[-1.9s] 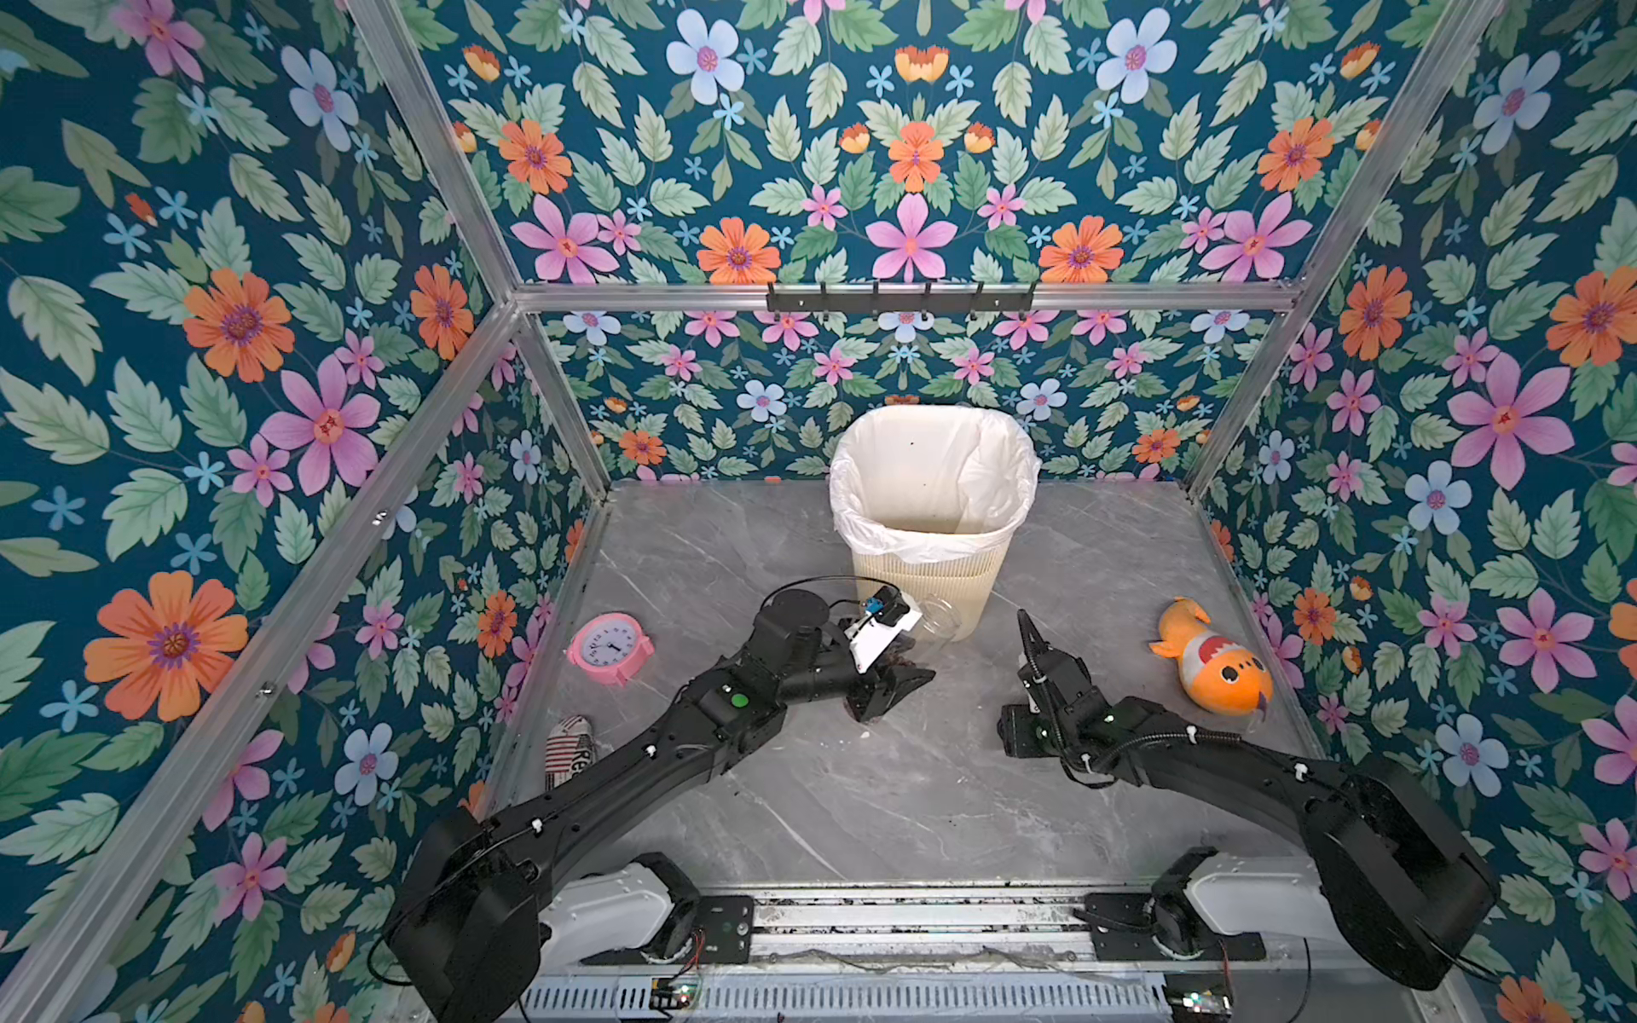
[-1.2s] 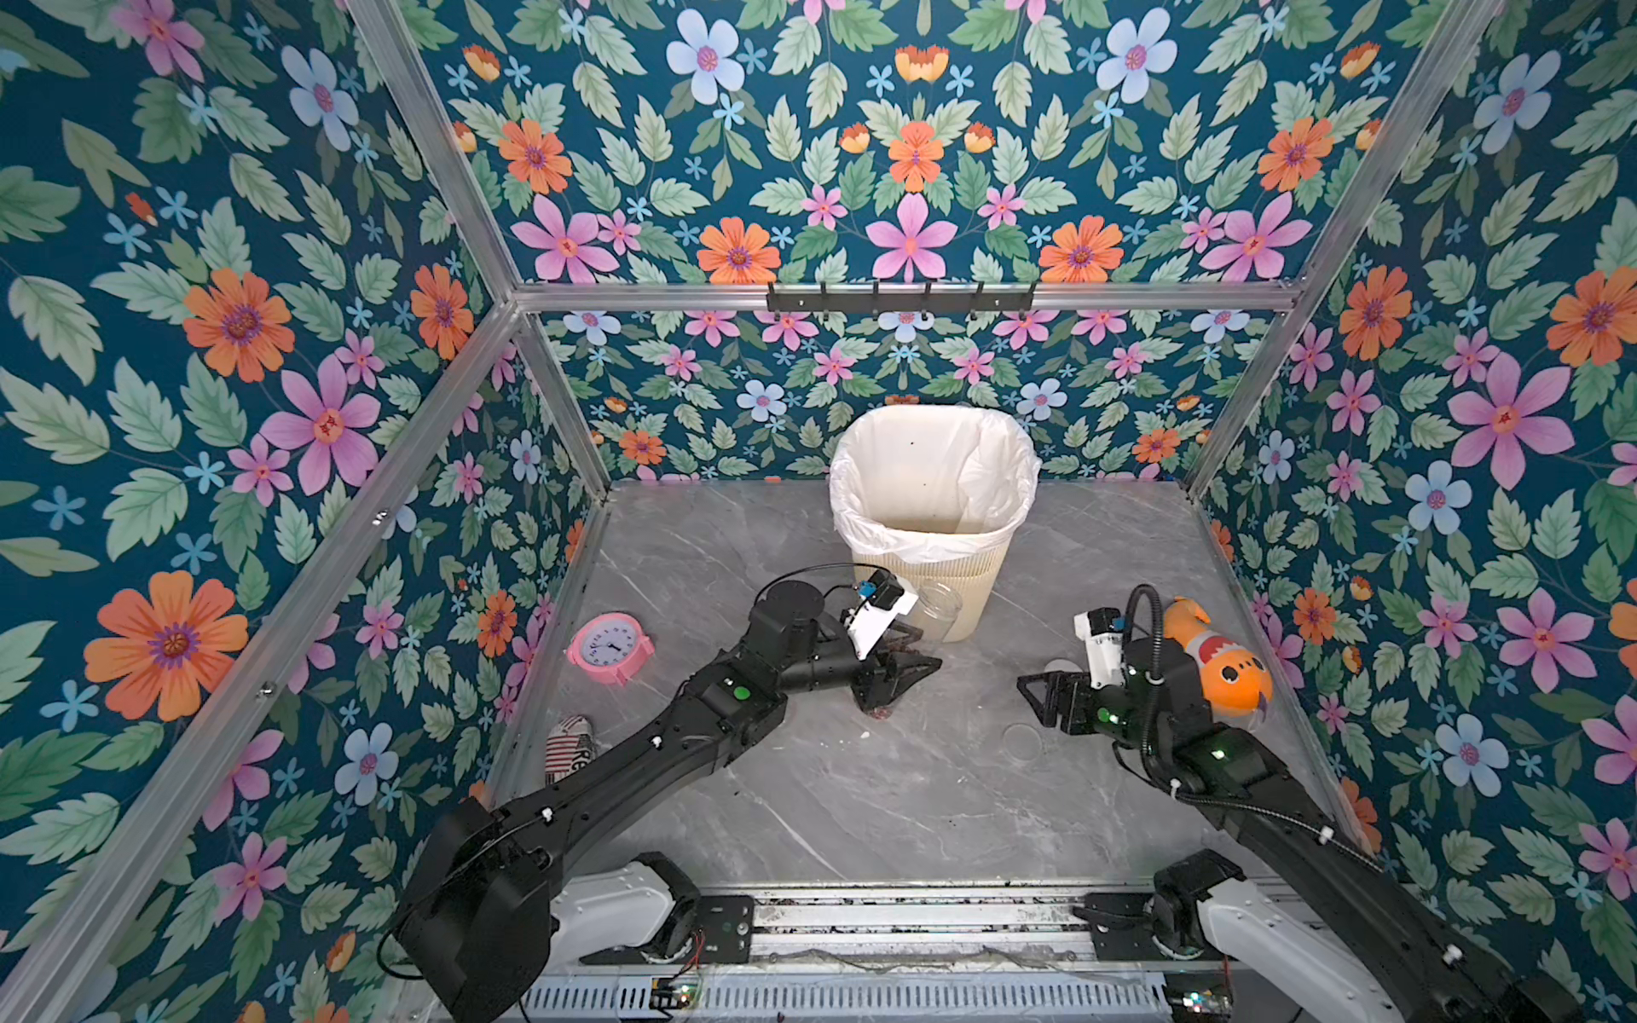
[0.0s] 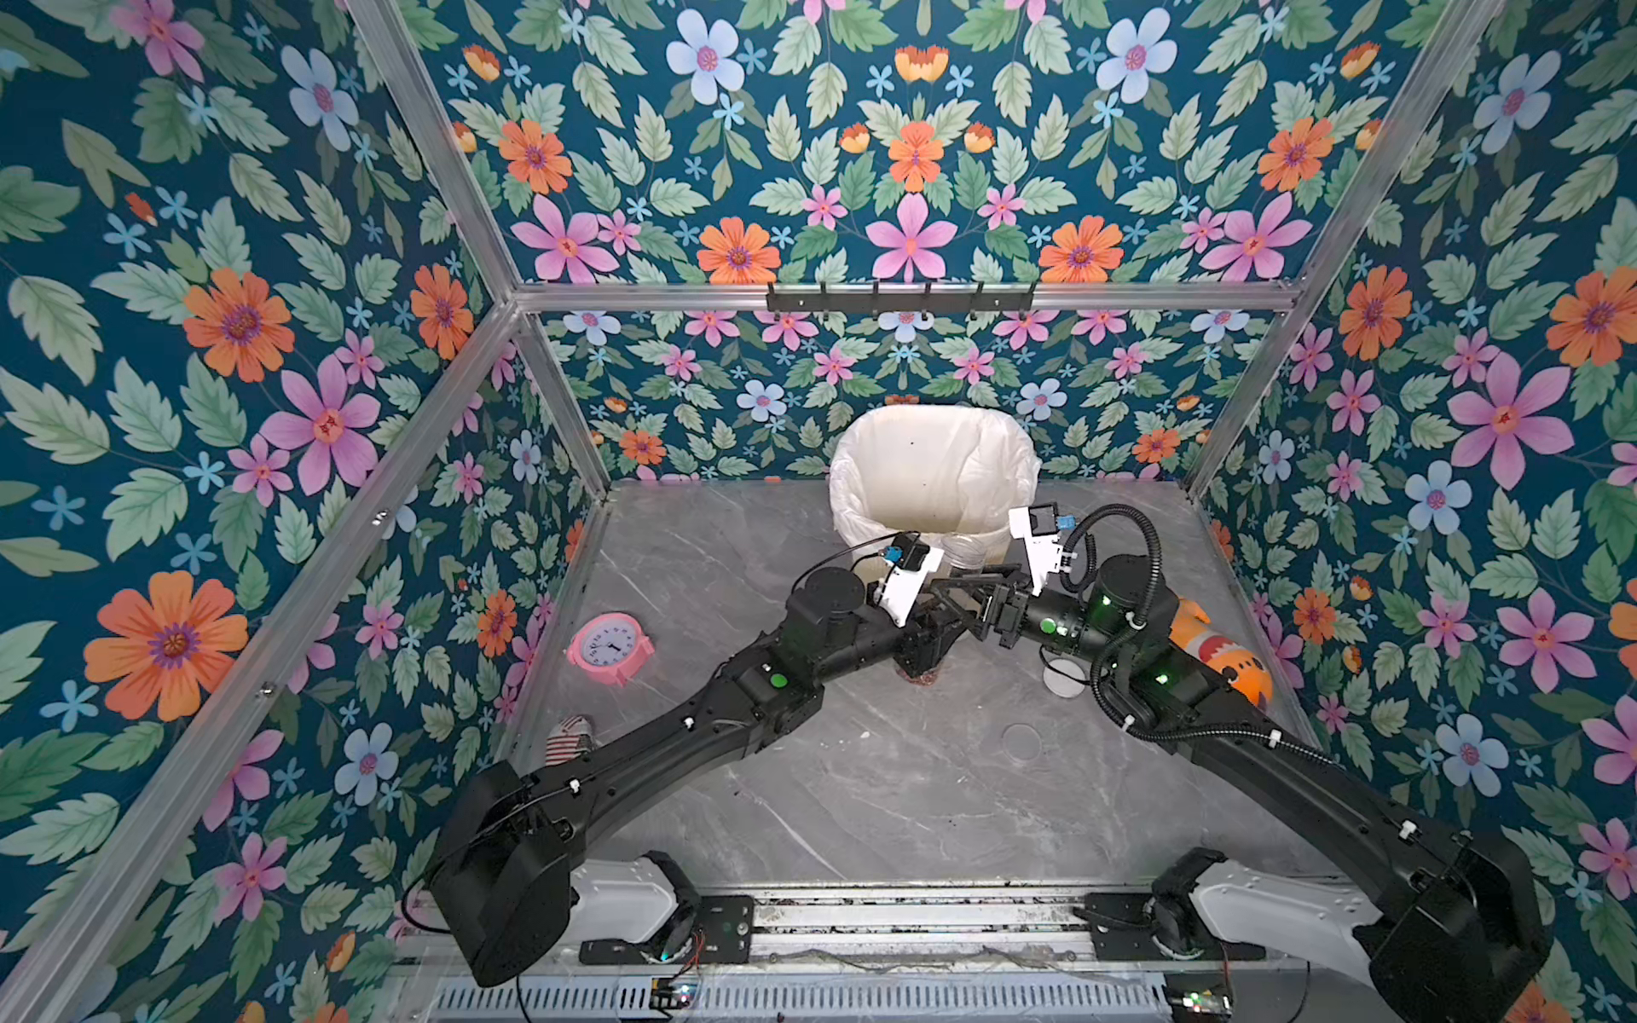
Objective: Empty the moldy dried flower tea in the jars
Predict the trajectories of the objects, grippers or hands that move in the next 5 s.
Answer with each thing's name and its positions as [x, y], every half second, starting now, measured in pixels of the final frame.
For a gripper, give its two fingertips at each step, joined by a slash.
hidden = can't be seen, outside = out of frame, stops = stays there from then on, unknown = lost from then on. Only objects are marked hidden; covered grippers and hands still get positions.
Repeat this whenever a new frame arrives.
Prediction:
clear jar of dried flower tea: [939, 616] [941, 611] [975, 593] [995, 613] [1007, 626] [1009, 632] [1010, 638] [1010, 641] [1010, 633] [1017, 556] [1025, 457]
robot's left gripper: [950, 594]/[974, 616] [949, 589]/[975, 610] [932, 579]/[971, 621] [920, 535]/[950, 556] [955, 572]/[970, 573] [952, 594]/[964, 595] [947, 606]/[955, 608] [951, 615]/[953, 615] [953, 603]/[955, 603] [959, 534]/[962, 534] [965, 457]/[967, 456]
robot's right gripper: [932, 584]/[950, 573] [930, 577]/[945, 569] [970, 550]/[989, 545] [980, 596]/[1000, 574] [986, 629]/[1000, 596] [984, 636]/[996, 604] [977, 646]/[988, 614] [972, 649]/[983, 617] [975, 656]/[1000, 593] [1028, 573]/[1088, 535] [1064, 474]/[1094, 506]

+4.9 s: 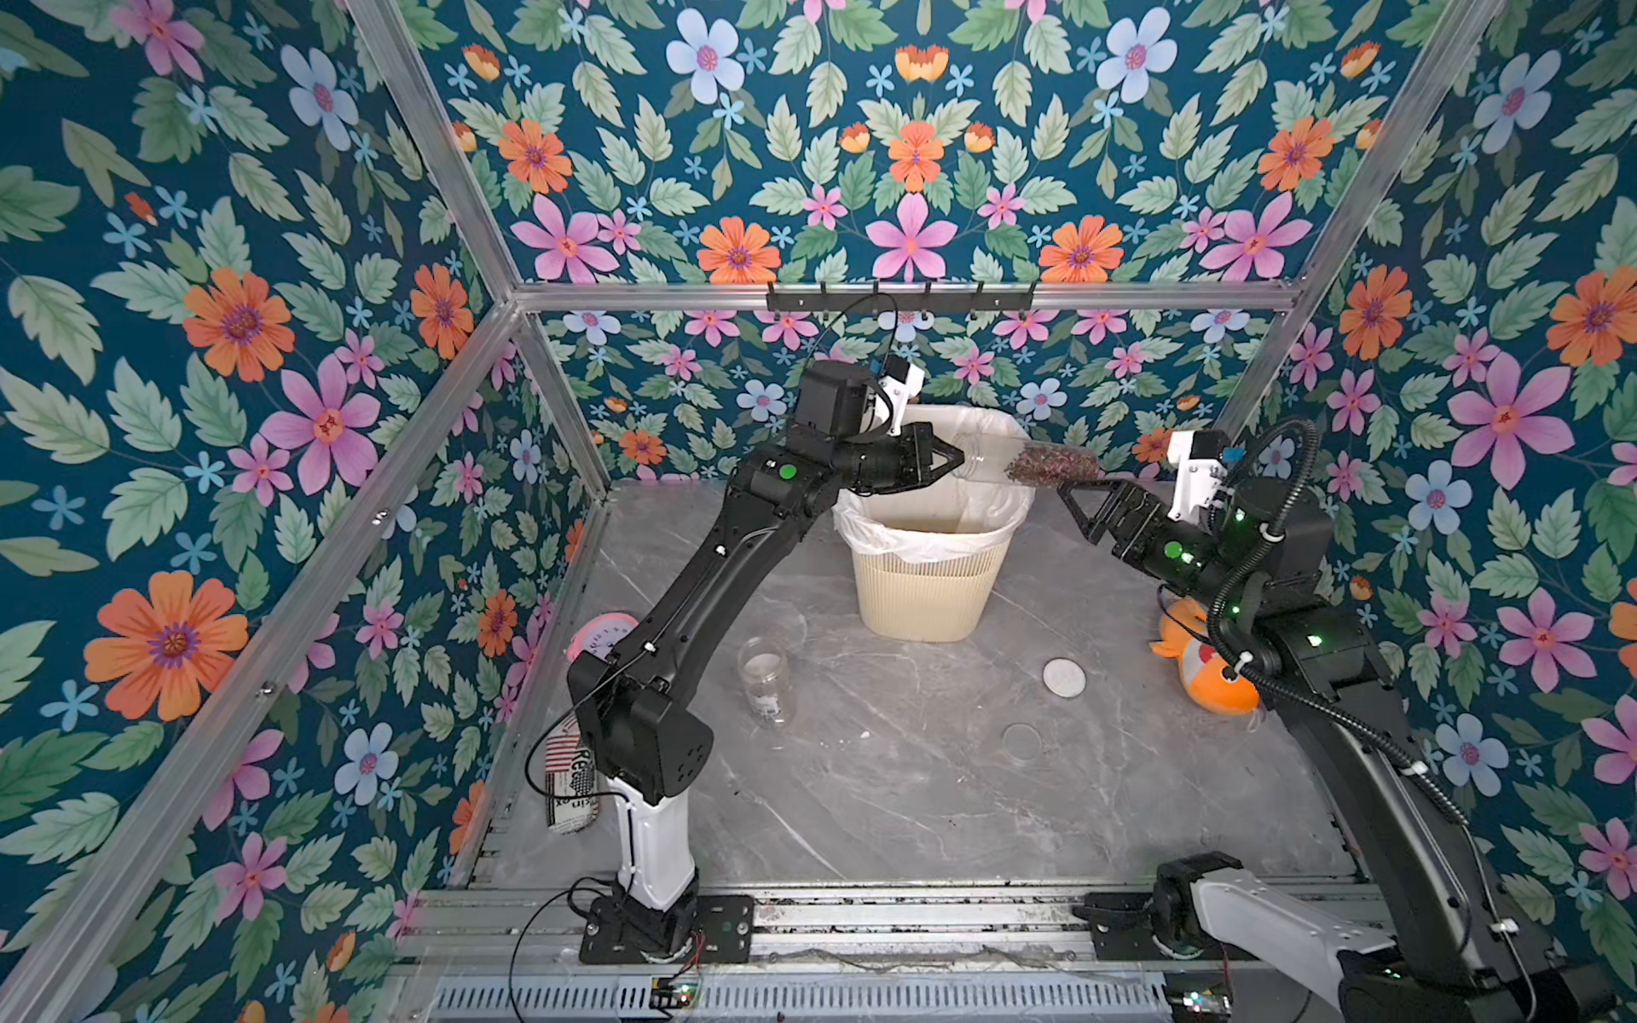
clear jar of dried flower tea: [1026, 460] [1021, 437] [1026, 427] [1034, 426] [1050, 410] [1009, 426] [959, 449] [957, 443] [966, 432] [978, 432] [998, 438]
robot's left gripper: [964, 460]/[966, 459] [972, 441]/[974, 440] [974, 435]/[976, 435] [968, 437]/[970, 436] [914, 444]/[937, 430] [848, 433]/[873, 420] [807, 452]/[832, 440] [794, 465]/[817, 453] [796, 464]/[818, 452] [801, 468]/[822, 457] [808, 471]/[829, 460]
robot's right gripper: [1062, 486]/[1099, 511] [1075, 412]/[1072, 464] [1076, 378]/[1056, 423] [1069, 396]/[1053, 428] [1091, 392]/[1081, 424] [1050, 374]/[1066, 401] [934, 392]/[971, 385] [951, 390]/[989, 380] [945, 400]/[981, 393] [952, 392]/[988, 387] [990, 383]/[1024, 386]

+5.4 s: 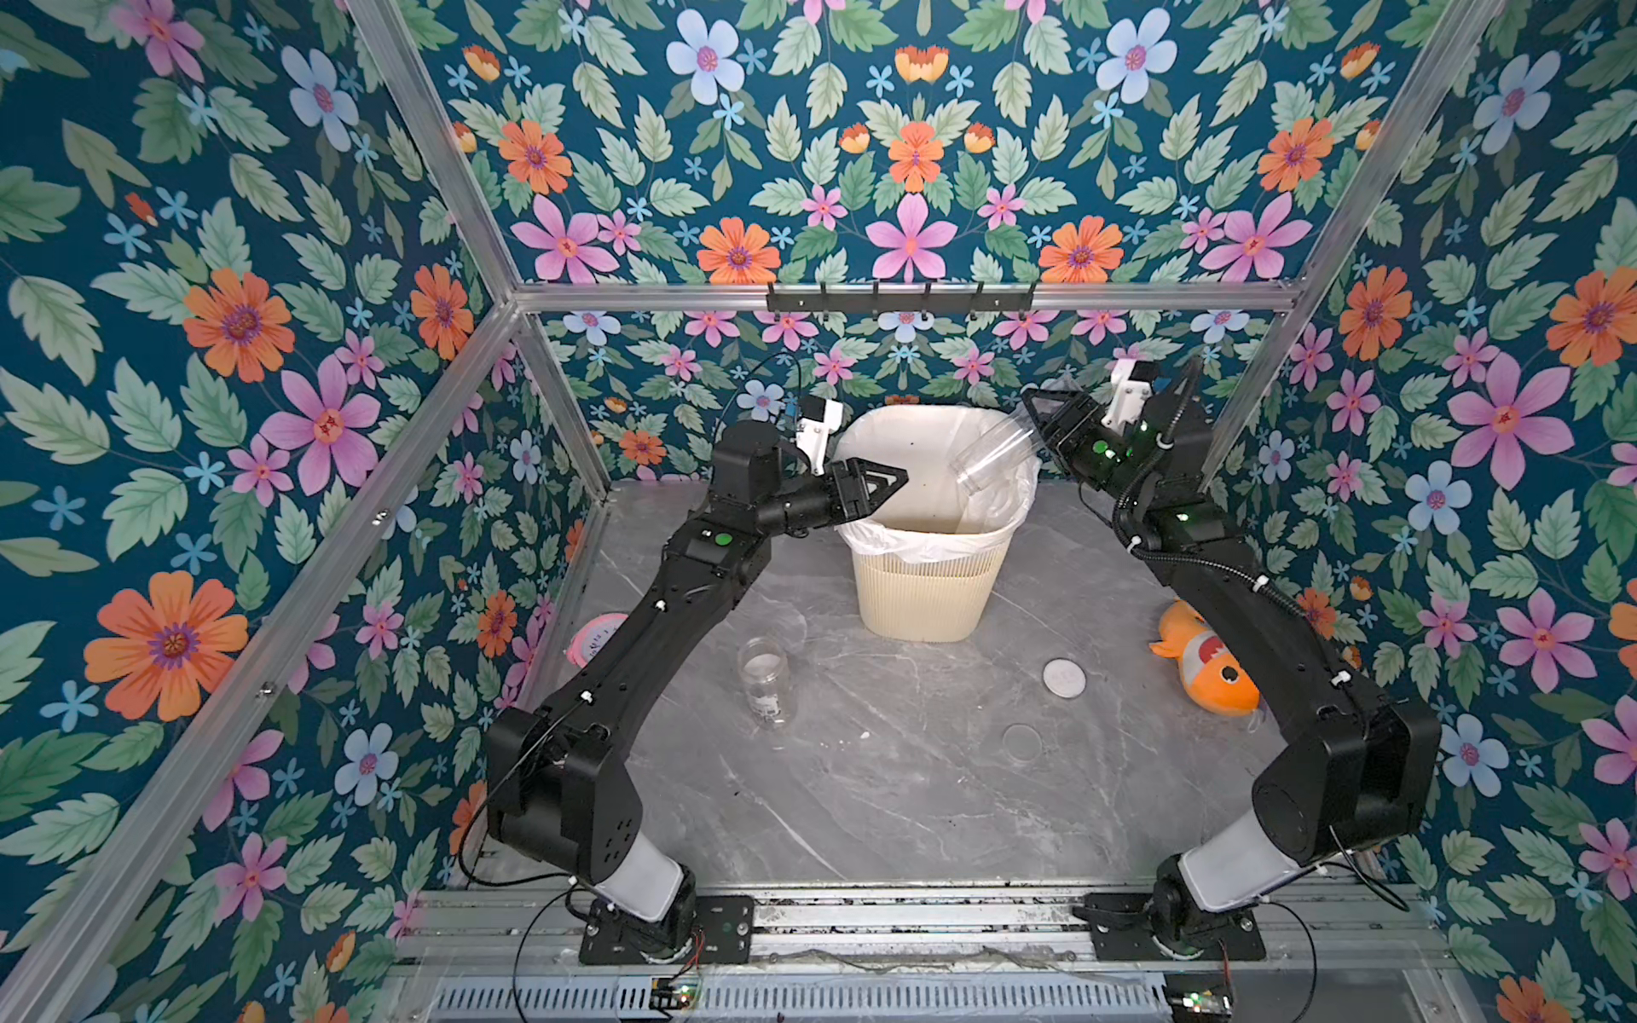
clear jar of dried flower tea: [1013, 442] [1016, 440] [1018, 437] [1018, 437] [1020, 436] [1028, 417] [1010, 520] [952, 614] [869, 683] [869, 697] [868, 710]
robot's left gripper: [887, 481]/[905, 475] [932, 476]/[946, 470] [953, 464]/[962, 458] [966, 456]/[971, 453] [972, 457]/[972, 456] [965, 439]/[966, 439] [975, 503]/[976, 503] [925, 627]/[928, 627] [893, 697]/[896, 698] [879, 722]/[881, 724] [879, 719]/[890, 725]
robot's right gripper: [1027, 393]/[1039, 415] [1043, 382]/[1041, 406] [1045, 388]/[1039, 412] [1044, 391]/[1039, 415] [1050, 392]/[1043, 417] [1098, 412]/[1089, 448] [1171, 433]/[1176, 471] [1147, 491]/[1176, 524] [1114, 537]/[1149, 565] [1103, 548]/[1138, 575] [1103, 547]/[1136, 574]

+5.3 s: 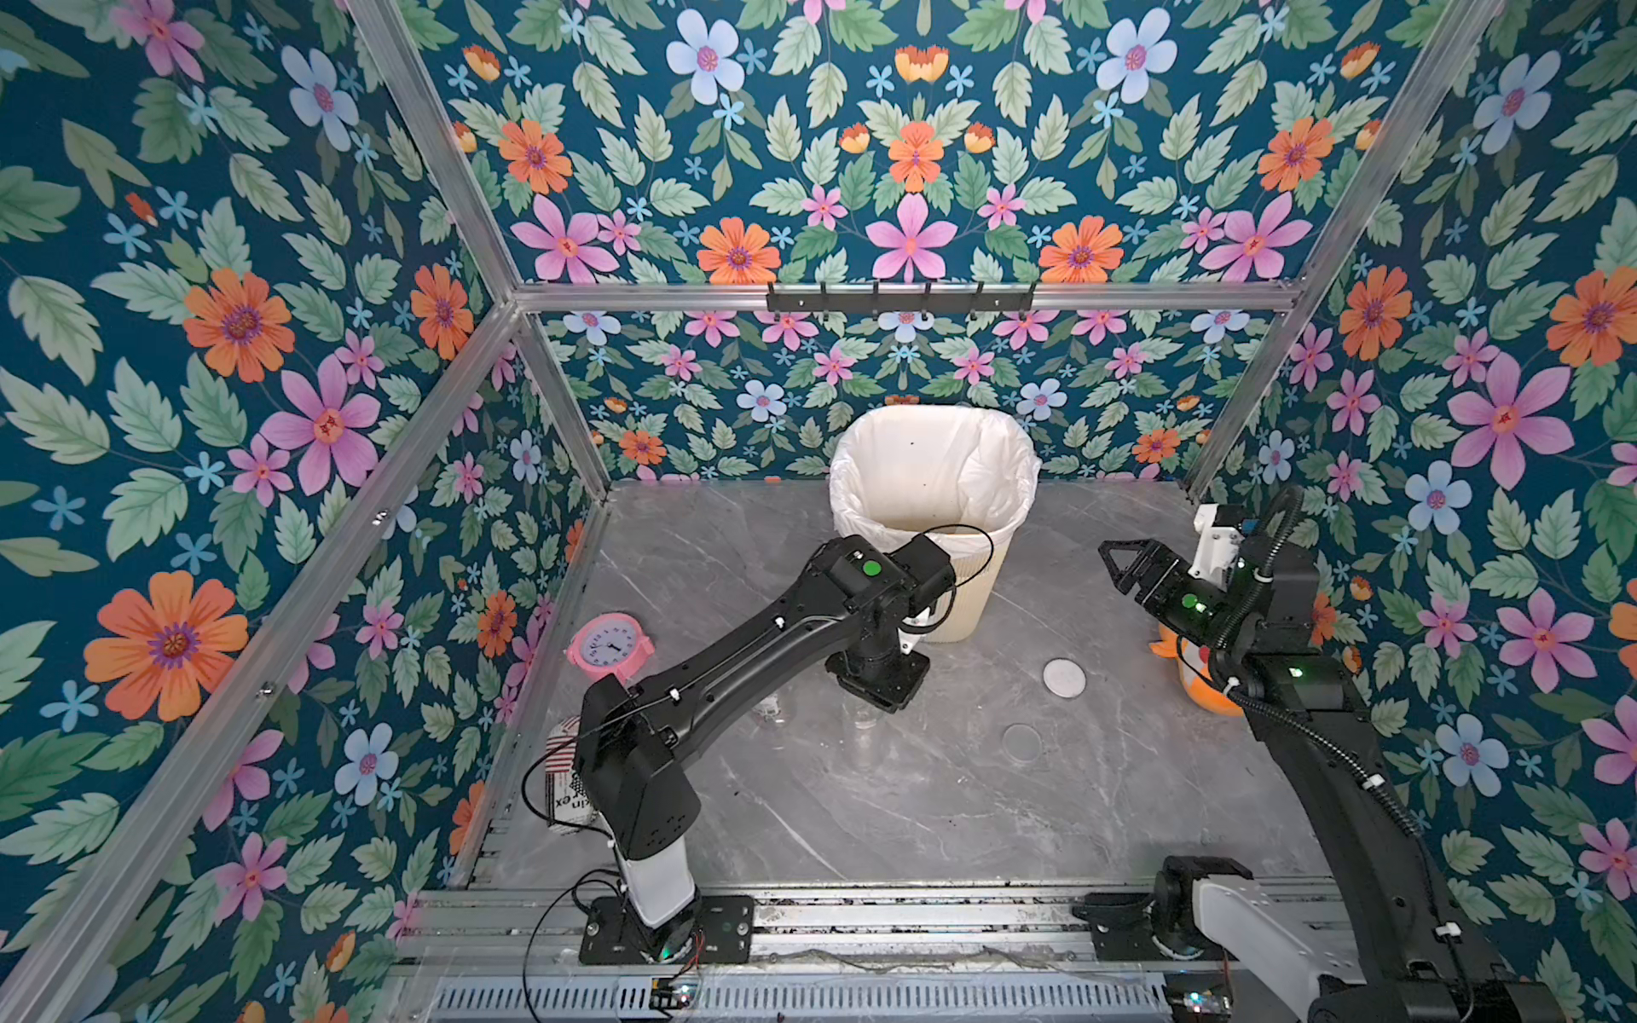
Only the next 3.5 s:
robot's left gripper: [879, 705]/[897, 715] [889, 668]/[913, 680] [763, 583]/[814, 590] [619, 626]/[689, 607] [618, 656]/[682, 635] [630, 643]/[695, 627] [632, 628]/[695, 613] [635, 626]/[698, 613]
robot's right gripper: [1102, 546]/[1136, 573] [1102, 543]/[1136, 569] [1102, 574]/[1148, 594] [1094, 612]/[1150, 623] [1092, 613]/[1153, 622] [1101, 592]/[1165, 599] [1103, 603]/[1168, 610] [1094, 623]/[1155, 632]

